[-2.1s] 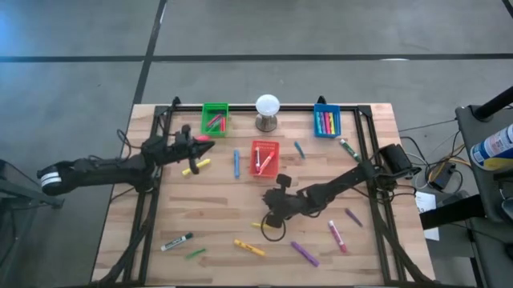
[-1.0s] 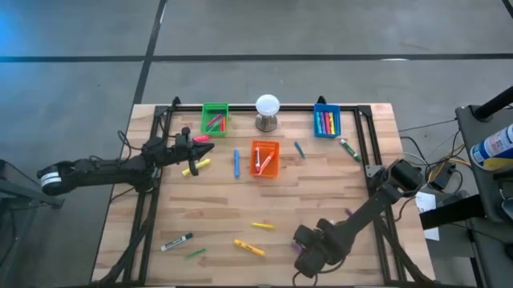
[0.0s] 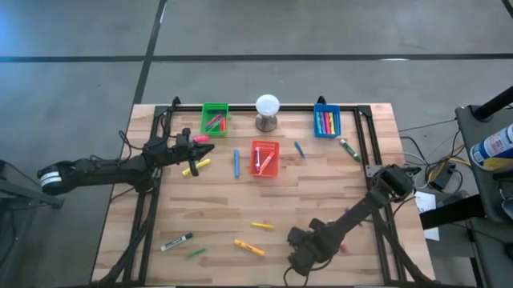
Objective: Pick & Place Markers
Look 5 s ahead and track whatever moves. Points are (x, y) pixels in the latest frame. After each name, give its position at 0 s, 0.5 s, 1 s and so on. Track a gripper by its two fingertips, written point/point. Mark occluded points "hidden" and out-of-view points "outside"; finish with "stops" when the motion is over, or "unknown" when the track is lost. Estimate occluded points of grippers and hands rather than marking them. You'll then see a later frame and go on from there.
purple highlighter: hidden hidden hidden hidden hidden (296, 202) (292, 201) hidden hidden hidden (325, 124)
robot's right gripper: (302, 249)/(304, 245) (295, 227)/(296, 223) (300, 205)/(299, 202) (296, 202)/(295, 196) (299, 197)/(306, 191) (307, 200)/(312, 193) (298, 201)/(300, 192) (297, 197)/(298, 192) (312, 144)/(313, 143) (325, 122)/(328, 120) (324, 122)/(329, 120)

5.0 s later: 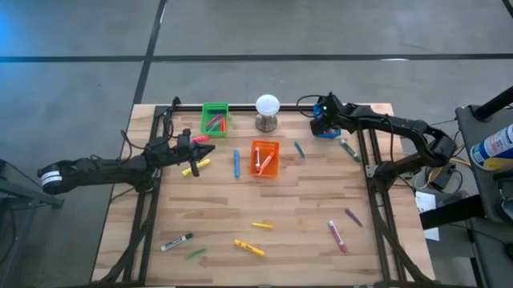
white marker with black cap: (177, 242) (177, 242) (177, 242) hidden hidden hidden hidden hidden hidden (263, 157) (263, 157)
robot's left gripper: (215, 147)/(215, 147) (215, 148)/(215, 148) (214, 167)/(215, 170) (201, 205)/(202, 213) (190, 230)/(192, 238) (185, 232)/(187, 239) (185, 226)/(186, 229) (234, 172)/(235, 174) (262, 150)/(263, 152) (272, 147)/(273, 148) (270, 147)/(272, 149)
robot's right gripper: (324, 122)/(329, 120) (302, 141)/(302, 141) (298, 152)/(299, 152) (295, 153)/(295, 153) stops

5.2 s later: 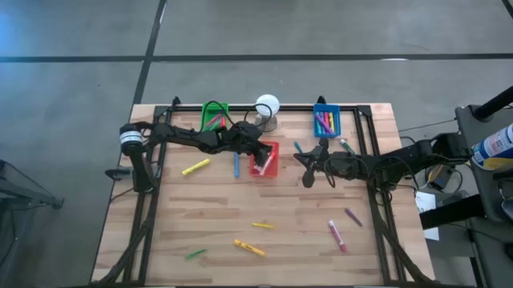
small dark purple marker: (354, 217) (354, 217) (354, 217) hidden hidden hidden (309, 204) (284, 185) (264, 178) (245, 175) (243, 161)
robot's left gripper: (268, 147)/(270, 149) (259, 148)/(260, 151) (237, 159)/(237, 159) (234, 160)/(234, 160) (234, 160)/(234, 160) (234, 161)/(234, 161) (239, 166)/(239, 170) (240, 170)/(239, 176) (242, 172)/(240, 178) (247, 172)/(246, 177) (251, 177)/(251, 179)
robot's right gripper: (294, 156)/(294, 155) (294, 158)/(294, 158) (293, 168)/(293, 168) (324, 194)/(325, 194) (350, 220)/(354, 216) (350, 223)/(353, 221) (319, 210)/(320, 209) (281, 186)/(281, 185) (252, 178)/(253, 177) (245, 178)/(245, 176) (243, 180)/(243, 178)

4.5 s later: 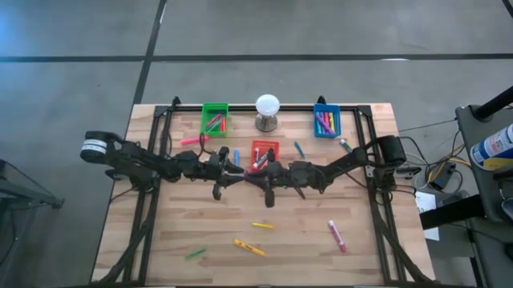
small dark purple marker: (245, 175) (243, 161) (240, 150) hidden (218, 125) stops
yellow highlighter: hidden hidden (196, 166) (196, 166) (196, 166) (196, 166) (196, 166) (203, 161) (224, 166) (241, 172) (247, 173)
robot's left gripper: (247, 172)/(246, 177) (251, 177)/(251, 179) (235, 136)/(236, 138) (219, 114)/(220, 115) (217, 117)/(221, 120) (208, 152)/(209, 154) (204, 159)/(206, 164) (210, 156)/(210, 157) (231, 158)/(232, 160) (243, 170)/(242, 172) (250, 170)/(250, 172)
robot's right gripper: (245, 178)/(245, 176) (243, 180)/(243, 178) (245, 183)/(246, 177) (246, 183)/(247, 178) (246, 184)/(247, 178) (247, 185)/(248, 180) (247, 186)/(248, 181) (248, 188)/(249, 184) (253, 190)/(254, 183) (244, 179)/(247, 168) (242, 179)/(244, 173)

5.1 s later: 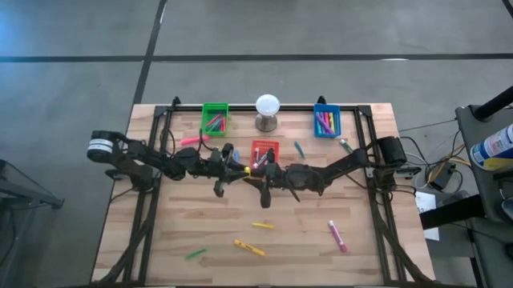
yellow highlighter: (248, 173) (292, 137) hidden hidden (322, 126) stops
small teal blue marker: (299, 150) (299, 150) (299, 150) (299, 150) (299, 150) (299, 150) (299, 150) (298, 150) (295, 153) (291, 156) (273, 165)
robot's left gripper: (249, 169)/(249, 172) (234, 158)/(234, 166) (231, 155)/(231, 162) (231, 155)/(231, 162) (231, 155)/(231, 162) (231, 154)/(231, 161) (232, 154)/(232, 160) (233, 158)/(233, 158) (233, 159)/(233, 159) (234, 159)/(234, 159) (237, 162)/(238, 169)
robot's right gripper: (243, 178)/(244, 174) (283, 144)/(285, 142) (322, 114)/(324, 112) (325, 119)/(327, 118) (321, 122)/(323, 122) (317, 124)/(323, 123) (317, 126)/(318, 125) (304, 153)/(305, 152) (300, 156)/(304, 153) (297, 158)/(298, 157) (275, 170)/(276, 169)

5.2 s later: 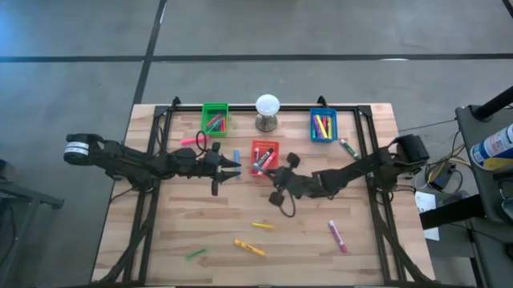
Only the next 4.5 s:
small teal blue marker: (261, 170) (247, 174) (247, 176) (248, 178) (232, 142) (216, 122) stops
robot's left gripper: (241, 165)/(241, 172) (244, 169)/(244, 176) (245, 174)/(244, 180) (245, 176)/(244, 178) (226, 140)/(227, 142) (211, 117)/(212, 118) (211, 116)/(212, 117) (207, 113)/(211, 116) (205, 136)/(206, 138) (217, 198)/(217, 200)
robot's right gripper: (265, 173)/(266, 171) (255, 178)/(256, 176) (254, 181)/(254, 180) (253, 182)/(254, 180) (263, 183)/(266, 176) (278, 188)/(279, 185) stops

